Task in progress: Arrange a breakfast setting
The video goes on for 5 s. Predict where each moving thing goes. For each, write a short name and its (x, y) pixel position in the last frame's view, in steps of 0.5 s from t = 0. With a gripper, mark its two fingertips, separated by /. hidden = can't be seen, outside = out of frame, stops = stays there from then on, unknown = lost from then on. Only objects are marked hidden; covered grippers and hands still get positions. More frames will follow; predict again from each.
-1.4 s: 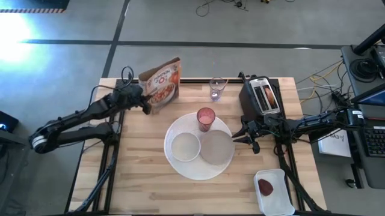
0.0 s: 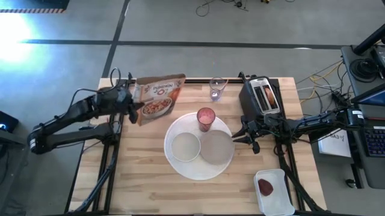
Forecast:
orange cereal box: (158, 98) (154, 107) (150, 117) (146, 125) (144, 128) (146, 133) (144, 142) (144, 151) (146, 160) (147, 164) (153, 158)
robot's left gripper: (144, 103)/(145, 103) (135, 109)/(136, 109) (132, 121)/(132, 121) (132, 126)/(132, 126) (130, 129)/(130, 129) (134, 131)/(134, 131) (131, 142)/(131, 142) (139, 144)/(139, 144) (141, 150)/(142, 150) (146, 146)/(146, 146) (155, 136)/(155, 136)

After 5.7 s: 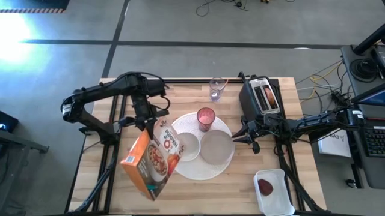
orange cereal box: (152, 158) (150, 161) (151, 161) (150, 161) (150, 163) (152, 160) (154, 157) (155, 156) (155, 156) (156, 155) (159, 154)
robot's left gripper: (151, 140)/(151, 140) (150, 141)/(150, 141) (151, 141)/(151, 141) (149, 142)/(149, 142) (149, 141)/(149, 141) (152, 136)/(152, 136) (153, 134)/(153, 134) (154, 133)/(154, 133) (155, 132)/(155, 132) stops

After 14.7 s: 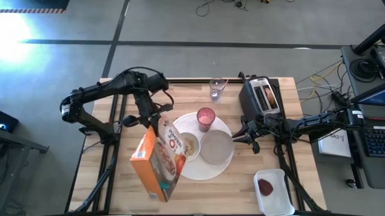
orange cereal box: (159, 158) (154, 157) (158, 145) (164, 132) (168, 119) (167, 106) (159, 94) (156, 87) (152, 80) (140, 76) (134, 76)
robot's left gripper: (157, 137)/(157, 137) (149, 139)/(149, 139) (146, 136)/(146, 136) (150, 129)/(150, 129) (151, 121)/(151, 121) (152, 108)/(152, 108) (145, 97)/(145, 97) (145, 89)/(145, 89) (144, 83)/(144, 83) (135, 83)/(135, 83) (134, 89)/(134, 89)

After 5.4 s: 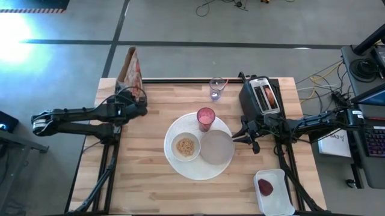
robot's left gripper: (131, 92)/(131, 92) (128, 93)/(128, 93) (130, 97)/(132, 97) (131, 102)/(136, 102) (132, 111)/(138, 110) (134, 117)/(141, 117) (155, 123)/(159, 126) (166, 131)/(167, 137) (168, 130)/(169, 136) stops

